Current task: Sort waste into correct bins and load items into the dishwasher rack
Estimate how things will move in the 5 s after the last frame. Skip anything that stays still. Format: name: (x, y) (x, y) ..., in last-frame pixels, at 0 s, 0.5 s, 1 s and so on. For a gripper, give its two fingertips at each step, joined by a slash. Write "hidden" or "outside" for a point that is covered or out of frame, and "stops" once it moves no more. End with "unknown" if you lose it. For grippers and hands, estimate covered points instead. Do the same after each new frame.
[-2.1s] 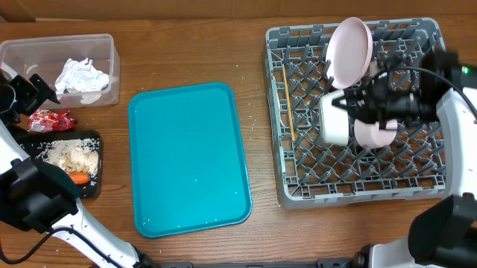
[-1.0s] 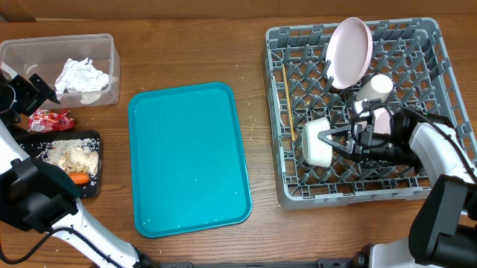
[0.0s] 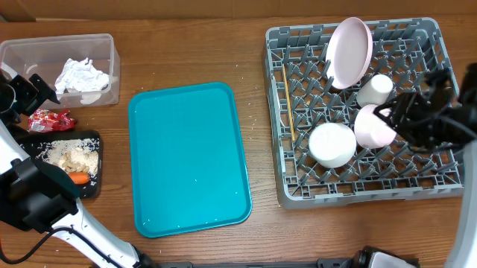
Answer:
robot's left gripper: (30, 133)/(59, 102) (30, 133)/(59, 102) (30, 133)/(59, 102) (30, 133)/(59, 102) (30, 133)/(59, 102) (30, 133)/(59, 102) (30, 133)/(59, 102) (30, 133)/(59, 102) (30, 133)/(59, 102) (30, 129)/(58, 98) (72, 80)/(103, 60)
robot's right gripper: (374, 113)/(387, 124) (353, 133)/(363, 138) (335, 143)/(340, 145) (341, 143)/(347, 145) (355, 145)/(357, 146) (344, 143)/(349, 145) (350, 134)/(350, 135) (310, 95)/(343, 117) stops

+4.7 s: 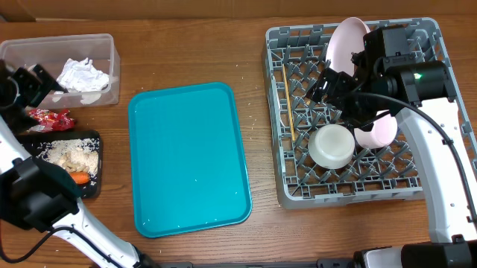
robot's left gripper: (45, 118)/(70, 87) (87, 66)/(122, 52) (92, 74)/(128, 65) (75, 85)/(111, 73) (55, 96)/(88, 72) (102, 104)/(138, 88) (119, 131)/(154, 117) (119, 135)/(155, 121) (121, 129)/(159, 116) (188, 126)/(202, 123) (226, 131)/(226, 131)

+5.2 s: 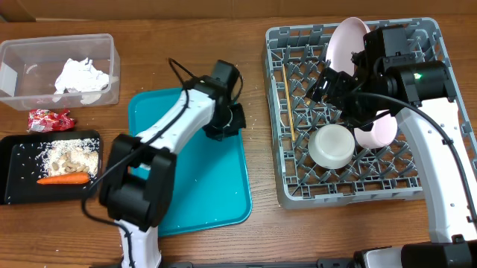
robot's left gripper: (235, 131)/(235, 131) (221, 119)/(221, 119) (227, 113)/(227, 112) (230, 112)/(230, 112) (234, 113)/(234, 113) (241, 115)/(241, 115) (242, 116)/(242, 116) (210, 98)/(210, 98) (102, 106)/(135, 82) (23, 119)/(55, 91) (32, 123)/(62, 109)

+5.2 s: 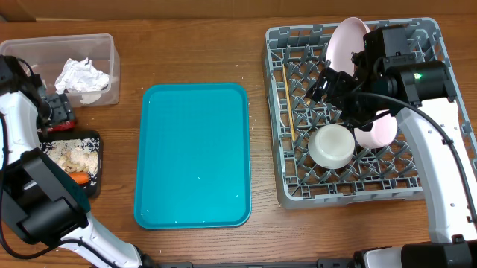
red wrapper: (51, 121) (51, 121) hidden hidden hidden hidden hidden hidden hidden (38, 112) (22, 102)
robot's left gripper: (38, 127)/(68, 116) (39, 123)/(71, 115) (45, 127)/(75, 119) (45, 124)/(75, 116) (46, 123)/(75, 114) (51, 124)/(77, 116) (53, 121)/(72, 115) (59, 119)/(66, 117) (66, 124)/(66, 124) (46, 105)/(46, 105) (16, 85)/(16, 85)

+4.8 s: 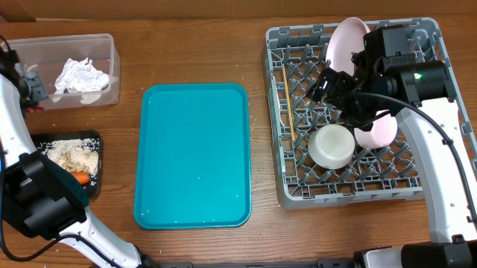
red wrapper: (22, 102) hidden (60, 71) (63, 72) (66, 73) stops
robot's left gripper: (28, 100)/(28, 100) (28, 57)/(28, 57) (49, 65)/(66, 55) (34, 90)/(66, 67) (26, 136)/(61, 102) (51, 136)/(93, 111) (122, 160)/(162, 160) (133, 195)/(177, 207) (134, 200)/(179, 212) (134, 200)/(179, 212) (134, 207)/(180, 229)

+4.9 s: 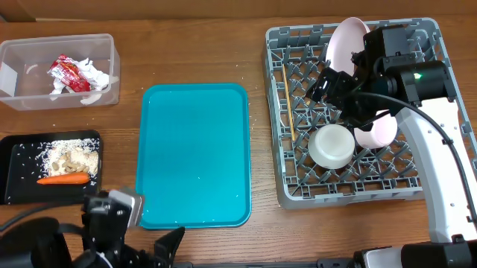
robot's left gripper: (136, 207)/(182, 227) (139, 177)/(185, 206) (155, 157)/(195, 181) (144, 153)/(185, 166) (144, 150)/(184, 160) (146, 155)/(183, 162) stops
robot's right gripper: (309, 94)/(342, 117) (309, 94)/(342, 117) (309, 94)/(342, 117) (309, 94)/(342, 117) (309, 94)/(342, 117) (309, 94)/(342, 117) (309, 94)/(342, 117) (309, 94)/(342, 117) (311, 93)/(344, 116) (369, 122)/(406, 145) (362, 140)/(392, 152)

